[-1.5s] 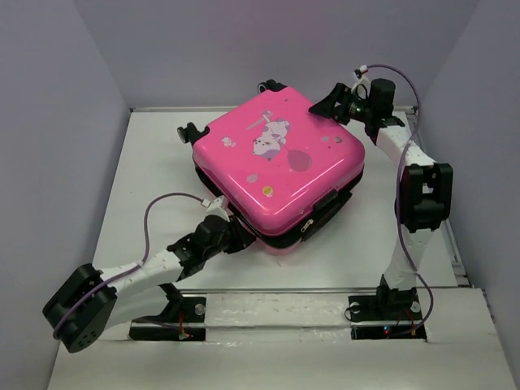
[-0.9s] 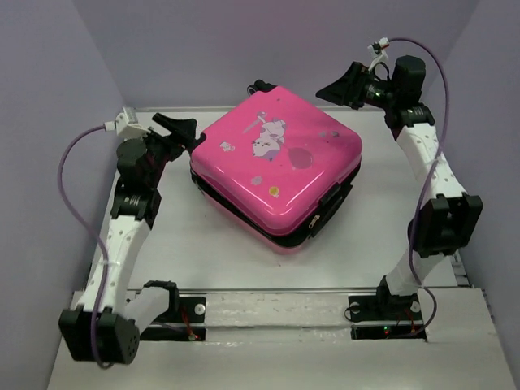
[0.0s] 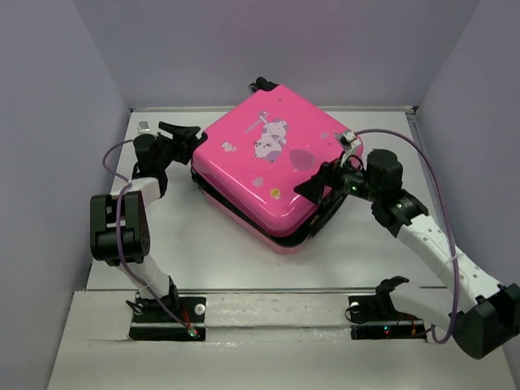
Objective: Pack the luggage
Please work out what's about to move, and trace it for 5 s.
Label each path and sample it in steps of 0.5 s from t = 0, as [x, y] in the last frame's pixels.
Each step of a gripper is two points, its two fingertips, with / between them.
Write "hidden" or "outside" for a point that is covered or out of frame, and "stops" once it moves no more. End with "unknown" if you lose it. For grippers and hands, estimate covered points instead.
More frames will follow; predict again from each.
pink hard-shell suitcase: [276, 165] [275, 165] [274, 165] [268, 161] [260, 151] stops
robot's left gripper: [196, 143]/[199, 127] [195, 110]/[200, 93] [193, 153]/[199, 136] [179, 157]/[189, 139] [141, 148]/[156, 130] [215, 210]/[216, 210] [239, 217]/[240, 217] [246, 216]/[247, 216] stops
robot's right gripper: [294, 187]/[309, 178] [345, 201]/[348, 202] [329, 211]/[337, 214] [318, 203]/[325, 205] [312, 192]/[319, 192] [304, 206]/[310, 203] [298, 207]/[304, 202] [295, 210]/[299, 207] [296, 207]/[304, 201] [295, 208]/[301, 203] [296, 207]/[296, 207]

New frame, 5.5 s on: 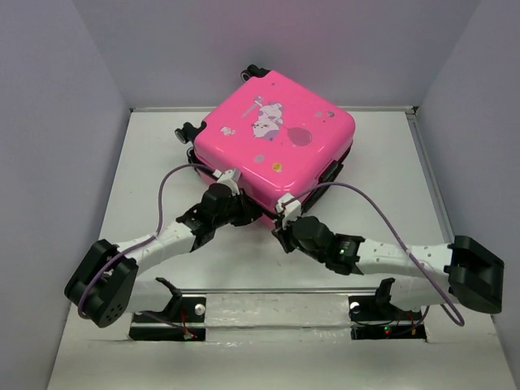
pink hard-shell suitcase: [271, 147] [274, 147] [273, 148] [273, 149] [272, 150] [272, 151] [282, 156] [294, 162] [308, 167] [309, 170] [310, 174]
robot's left gripper: [261, 212]/[262, 212] [254, 211]/[269, 209] [180, 137]/[197, 124] [182, 139]/[195, 122] [187, 138]/[196, 119] [188, 128]/[193, 115] [183, 139]/[186, 128] [211, 183]/[215, 174] [224, 198]/[231, 189] [229, 203]/[236, 195] [238, 206]/[247, 201]
robot's right gripper: [270, 233]/[270, 233] [272, 226]/[272, 226] [266, 230]/[266, 230] [265, 232]/[265, 232] [264, 234]/[264, 234] [264, 234]/[264, 234] [265, 227]/[265, 227] [236, 227]/[236, 227] [244, 238]/[244, 238] [224, 258]/[238, 237] [343, 141]/[372, 146]

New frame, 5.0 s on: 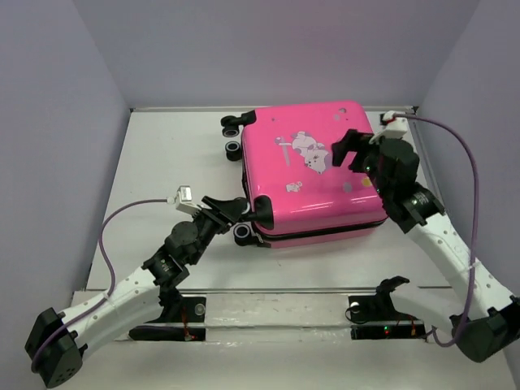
pink hard-shell suitcase: [310, 174] [311, 173] [260, 168] [247, 163] [248, 158] [248, 157] [246, 155] [266, 143] [287, 130] stops
robot's left gripper: [238, 206]/[246, 200] [250, 213]/[259, 211] [276, 222]/[285, 223] [289, 212]/[300, 212] [293, 200]/[305, 199] [293, 199]/[305, 199] [292, 198]/[304, 197] [300, 193]/[312, 192] [326, 170]/[350, 171] [208, 167]/[234, 163] [212, 180]/[238, 178]
robot's right gripper: [333, 144]/[362, 146] [348, 134]/[372, 140] [259, 100]/[275, 98] [324, 135]/[324, 135] [310, 213]/[318, 210] [300, 214]/[307, 209] [302, 212]/[302, 211] [300, 213]/[300, 213] [284, 215]/[284, 215] [292, 210]/[292, 210] [296, 214]/[298, 213]

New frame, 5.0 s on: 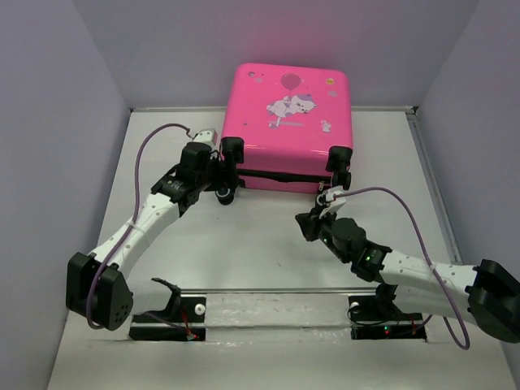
pink hard-shell suitcase: [287, 130] [287, 128] [290, 130] [290, 130] [290, 130] [290, 130] [291, 131] [292, 138] [290, 144] [282, 142] [275, 141]
robot's left gripper: [212, 179]/[238, 177] [227, 180]/[232, 180] [216, 178]/[240, 176] [215, 176]/[238, 171] [223, 174]/[246, 170] [227, 171]/[248, 166] [232, 169]/[245, 166] [249, 189]/[259, 185] [246, 195]/[255, 190] stops
robot's right gripper: [296, 214]/[298, 214] [295, 215]/[302, 213] [300, 212]/[308, 210] [299, 214]/[306, 212] [298, 215]/[306, 212] [297, 216]/[305, 213] [302, 208]/[313, 206] [324, 193]/[337, 193] [334, 196]/[346, 197] [328, 190]/[338, 189] [324, 181]/[327, 180]

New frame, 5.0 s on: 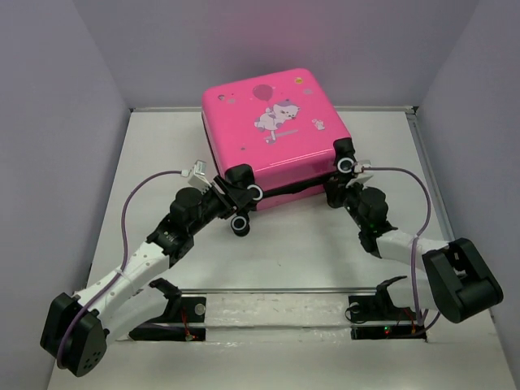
pink hard-shell suitcase: [275, 141] [273, 141] [270, 143] [266, 145] [263, 145] [259, 144] stops
robot's right gripper: [324, 182]/[328, 181] [322, 172]/[322, 172] [324, 186]/[333, 185] [324, 182]/[329, 181] [320, 181]/[328, 179] [316, 182]/[324, 179] [314, 176]/[317, 175] [311, 174]/[311, 174] [256, 210]/[256, 210] [287, 194]/[293, 191] [301, 187]/[309, 184]

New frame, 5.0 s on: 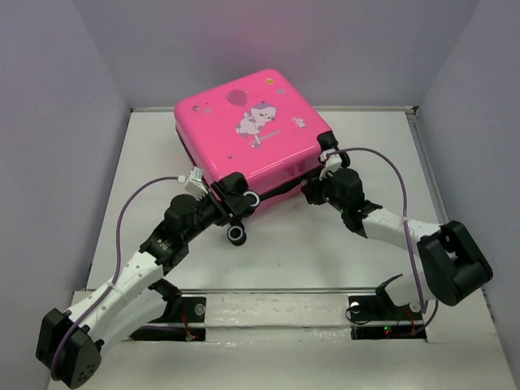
pink hard-shell suitcase: [256, 143] [256, 143] [256, 143] [272, 133] [271, 132] [270, 141] [269, 143] [269, 143] [271, 143] [276, 145] [278, 146]
robot's left gripper: [244, 204]/[253, 198] [243, 204]/[252, 199] [246, 203]/[254, 197] [274, 183]/[283, 175] [274, 183]/[282, 175] [268, 198]/[277, 190] [265, 199]/[274, 191] [260, 196]/[268, 188] [239, 198]/[253, 194] [231, 214]/[242, 213] [245, 211]/[254, 213]
robot's right gripper: [301, 187]/[309, 184] [296, 182]/[300, 180] [292, 185]/[292, 185] [252, 201]/[252, 201] [233, 202]/[239, 200] [256, 230]/[275, 219] [256, 202]/[279, 189] [245, 202]/[261, 189] [253, 199]/[266, 189] [264, 204]/[276, 193] [264, 204]/[277, 193]

